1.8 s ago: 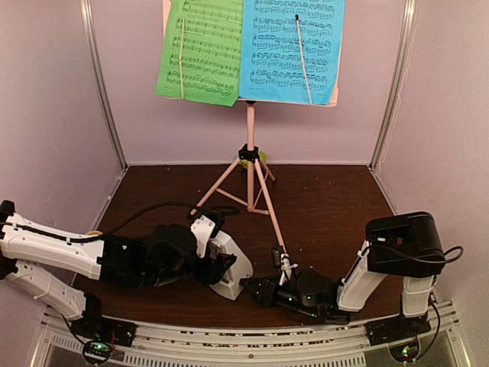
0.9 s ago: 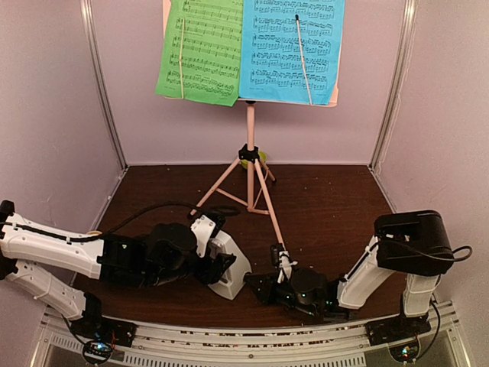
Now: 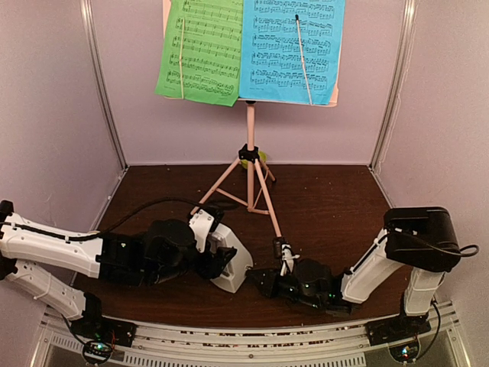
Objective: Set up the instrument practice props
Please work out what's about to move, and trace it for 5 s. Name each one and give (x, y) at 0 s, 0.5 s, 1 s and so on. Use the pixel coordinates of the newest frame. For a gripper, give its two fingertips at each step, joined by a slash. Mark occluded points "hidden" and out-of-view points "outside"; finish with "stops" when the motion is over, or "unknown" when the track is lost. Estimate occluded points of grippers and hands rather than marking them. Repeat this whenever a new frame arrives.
white metronome: (230, 258) (226, 259) (226, 259) (226, 260) (225, 261) (228, 256) (230, 252) (229, 253) (236, 261) (247, 270) (252, 272)
clear plastic metronome cover: (219, 254) (215, 255) (215, 255) (215, 255) (214, 256) (216, 252) (217, 249) (217, 250) (224, 257) (235, 265) (241, 267)
robot's left gripper: (216, 238)/(235, 251) (216, 239)/(234, 252) (216, 240)/(234, 253) (216, 240)/(234, 253) (216, 240)/(234, 254) (216, 235)/(233, 250) (216, 231)/(234, 246) (215, 233)/(232, 248) (222, 240)/(238, 254) (239, 243)/(252, 258) (249, 250)/(260, 267)
robot's right gripper: (248, 272)/(251, 272) (244, 271)/(248, 270) (245, 271)/(247, 270) (244, 271)/(248, 270) (245, 272)/(245, 272) (248, 264)/(249, 264) (251, 259)/(252, 259) (250, 261)/(250, 262) (265, 250)/(272, 260) (280, 235)/(298, 237) (291, 233)/(319, 225)

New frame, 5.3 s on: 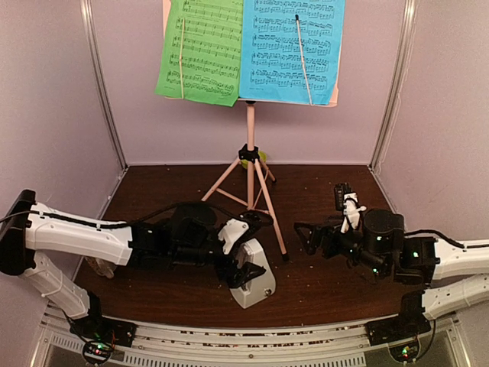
clear plastic metronome cover: (241, 269) (241, 269) (241, 269) (241, 269) (240, 271) (240, 269) (239, 267) (239, 267) (239, 267) (239, 267) (218, 261)
robot's left gripper: (248, 243)/(264, 271) (233, 237)/(246, 261) (237, 240)/(249, 260) (241, 243)/(248, 255) (239, 247)/(246, 259) (230, 243)/(237, 257) (237, 252)/(253, 272) (229, 242)/(243, 258) (237, 239)/(251, 258) (239, 241)/(247, 252) (225, 239)/(233, 251)
robot's right gripper: (295, 226)/(323, 219) (264, 240)/(289, 231) (251, 241)/(271, 239) (247, 242)/(265, 242) (247, 243)/(264, 242) (249, 243)/(265, 243) (249, 240)/(265, 241) stops

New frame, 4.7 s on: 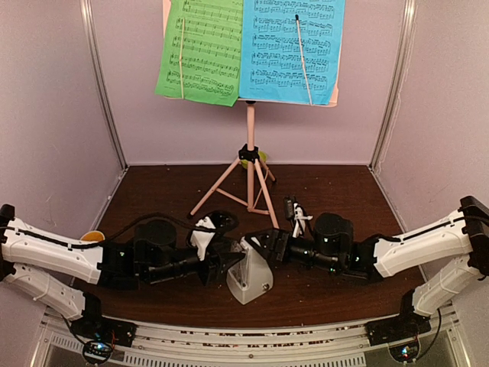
white metronome: (250, 271) (250, 271) (250, 271) (250, 271) (250, 271) (250, 271) (250, 271) (241, 261) (237, 251) stops
clear plastic metronome cover: (237, 266) (208, 259) (185, 253) (183, 252) (185, 252) stops
robot's left gripper: (235, 243)/(243, 255) (208, 223)/(217, 233) (179, 224)/(189, 229) (188, 227)/(197, 230) (183, 217)/(203, 223) (187, 236)/(202, 243) (201, 246)/(213, 253) (208, 255)/(217, 261) (215, 263)/(224, 268) (211, 256)/(221, 261) (211, 242)/(221, 246)
robot's right gripper: (248, 239)/(263, 241) (249, 239)/(263, 241) (248, 239)/(264, 241) (248, 239)/(264, 240) (243, 236)/(265, 237) (251, 231)/(273, 230) (282, 278)/(291, 277) (259, 264)/(267, 263) (250, 246)/(259, 246) (255, 248)/(276, 241) (234, 245)/(257, 233)

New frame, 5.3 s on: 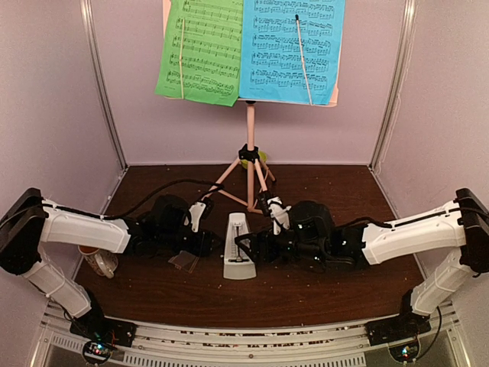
robot's left gripper: (214, 240)/(224, 243) (215, 240)/(224, 244) (215, 239)/(224, 243) (215, 240)/(224, 243) (215, 240)/(224, 244) (215, 240)/(224, 244) (215, 239)/(224, 243) (214, 239)/(224, 243) (212, 230)/(223, 235) (202, 224)/(215, 229) (199, 223)/(212, 229)
robot's right gripper: (237, 240)/(257, 231) (238, 238)/(255, 232) (238, 238)/(260, 232) (236, 231)/(253, 227) (245, 233)/(256, 230) (239, 236)/(253, 231) (241, 235)/(252, 231) (243, 236)/(251, 233) (243, 238)/(257, 233) (252, 235)/(268, 230) (269, 241)/(285, 238)

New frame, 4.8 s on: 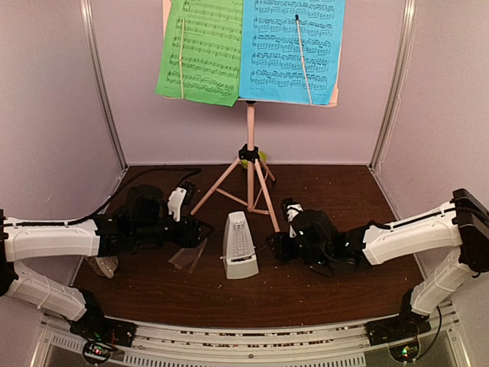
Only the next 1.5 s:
robot's left gripper: (199, 223)/(213, 229) (189, 222)/(203, 227) (160, 205)/(175, 207) (146, 199)/(169, 202)
robot's right gripper: (267, 240)/(283, 237) (283, 227)/(305, 224) (324, 189)/(349, 191) (336, 205)/(356, 206)

